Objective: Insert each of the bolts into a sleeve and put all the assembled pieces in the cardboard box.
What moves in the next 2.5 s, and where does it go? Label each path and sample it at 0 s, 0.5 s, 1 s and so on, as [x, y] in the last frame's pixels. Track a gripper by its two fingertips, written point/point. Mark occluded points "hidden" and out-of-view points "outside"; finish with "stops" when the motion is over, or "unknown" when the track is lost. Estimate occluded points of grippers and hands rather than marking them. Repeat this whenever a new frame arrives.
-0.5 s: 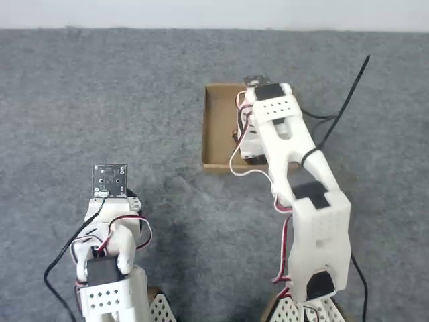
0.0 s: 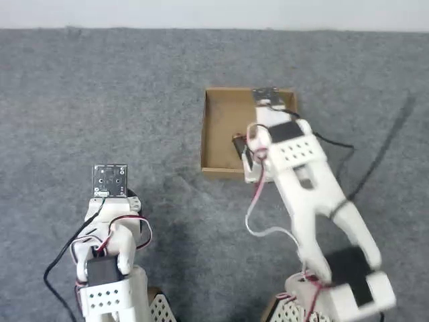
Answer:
left gripper: [121, 200]/[129, 195] [121, 200]/[129, 195] [121, 204]/[129, 201] [122, 207]/[129, 205] stops
right gripper: [261, 145]/[275, 142] [290, 183]/[303, 181] [301, 200]/[313, 199] [309, 212]/[318, 212] [310, 216]/[316, 216] [310, 216]/[316, 216]

